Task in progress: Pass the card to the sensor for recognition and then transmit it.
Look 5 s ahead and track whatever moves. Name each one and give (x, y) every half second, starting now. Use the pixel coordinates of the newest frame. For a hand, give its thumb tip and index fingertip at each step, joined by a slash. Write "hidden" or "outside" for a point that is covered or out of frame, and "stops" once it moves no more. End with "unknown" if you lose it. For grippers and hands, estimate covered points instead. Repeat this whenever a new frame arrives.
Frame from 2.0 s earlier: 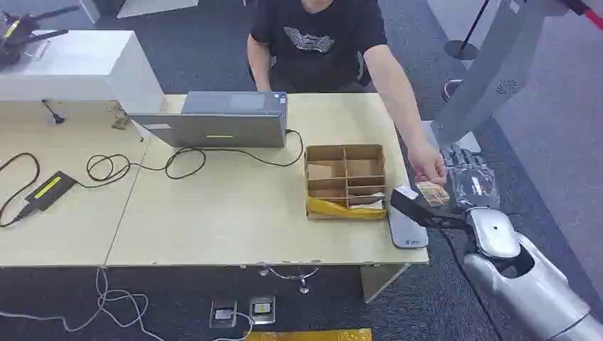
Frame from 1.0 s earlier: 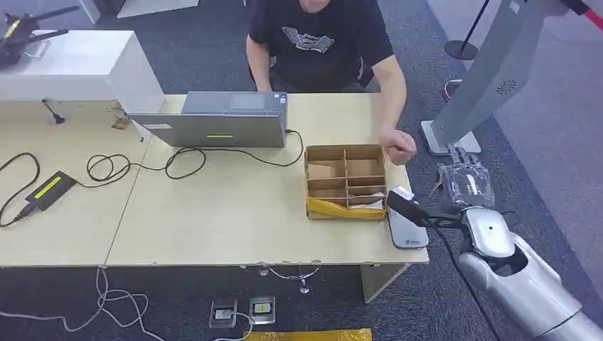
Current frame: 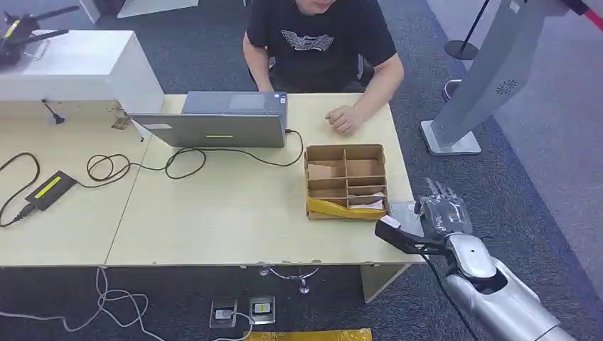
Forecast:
patterned tan card: (426, 212) (423, 214) (431, 216) (436, 213) (439, 165) (440, 134) (427, 135) (403, 125) (364, 115) (320, 113) (318, 107)
robot hand: (418, 213)/(420, 198) (417, 216)/(419, 203) (427, 219)/(432, 203) (431, 219)/(439, 203) (435, 171)/(440, 153) (438, 142)/(442, 122) (427, 143)/(430, 122) (422, 149)/(422, 119) (427, 167)/(428, 130) (434, 193)/(440, 156) (418, 200)/(421, 163)
human hand on the right: (328, 116)/(330, 122) (327, 117)/(329, 122) (327, 118)/(330, 123) (326, 118)/(329, 123) (327, 117)/(330, 123) (373, 109)/(388, 120) (395, 122)/(407, 127) (389, 118)/(395, 123) (358, 110)/(362, 118) (319, 112)/(323, 118) (316, 105)/(321, 110)

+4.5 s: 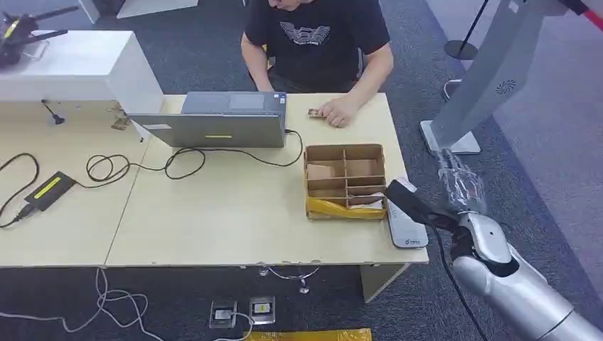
patterned tan card: (320, 113) (318, 107) (315, 101) (315, 104) (341, 110) (347, 110) stops
robot hand: (434, 193)/(440, 156) (418, 200)/(421, 163) (401, 208)/(402, 170) (381, 214)/(382, 174) (367, 217)/(370, 175) (359, 223)/(366, 172) (359, 225)/(370, 172) (352, 224)/(364, 172) (353, 223)/(365, 172) (354, 222)/(366, 172) (359, 221)/(373, 171)
human hand on the right: (319, 112)/(323, 118) (316, 105)/(321, 110) (313, 98)/(320, 101) (315, 101)/(323, 102) (335, 106)/(343, 114) (339, 107)/(348, 116) stops

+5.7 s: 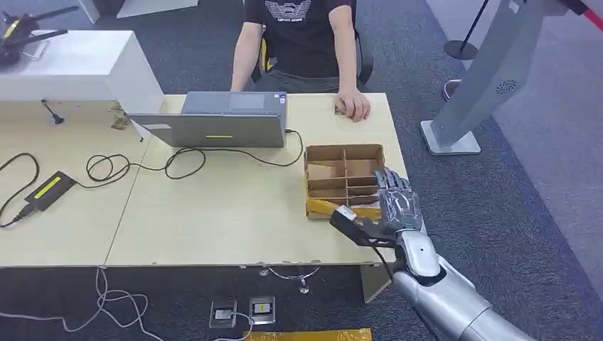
pale beige card: (366, 196) (366, 196) (366, 196) (364, 196) (364, 196) (364, 180) (363, 158) (361, 150) hidden (351, 99) (347, 108)
robot hand: (363, 220)/(377, 172) (357, 218)/(368, 171) (363, 205)/(369, 184) (366, 199)/(369, 186) (366, 198)/(369, 185) (366, 179)/(371, 167) (364, 152)/(372, 141) (364, 142)/(374, 130) (364, 138)/(373, 126) (364, 155)/(376, 110) (421, 160)/(438, 117)
human hand on the right: (337, 107)/(348, 116) (337, 107)/(348, 116) (337, 107)/(348, 116) (337, 107)/(348, 116) (337, 108)/(347, 117) (338, 111)/(346, 120) (340, 102)/(348, 110) (345, 121)/(352, 137) (361, 116)/(367, 129) (353, 99)/(355, 107) (349, 106)/(351, 112)

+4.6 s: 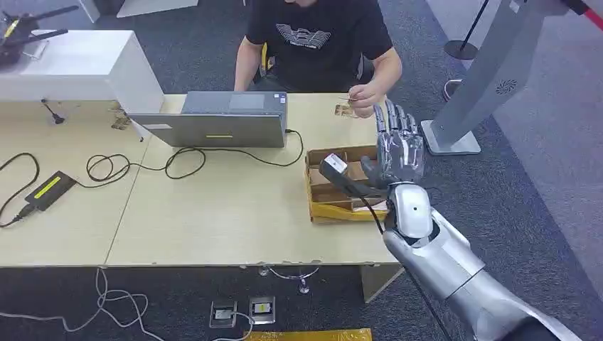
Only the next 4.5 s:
pale beige card: (351, 99) (346, 110) (342, 120) (342, 122) (352, 112) (364, 154) (366, 193) (364, 199) (364, 196) (364, 193)
robot hand: (364, 159)/(377, 106) (436, 160)/(453, 120) (500, 166)/(523, 142) (542, 208)/(575, 220) outside outside outside outside outside outside
human hand on the right: (351, 95)/(351, 103) (348, 109)/(352, 115) (347, 120)/(352, 124) (345, 121)/(352, 124) (356, 106)/(358, 113) (366, 143)/(365, 153) (366, 179)/(369, 191) (359, 177)/(366, 190) (345, 161)/(352, 170) (332, 145)/(338, 150)

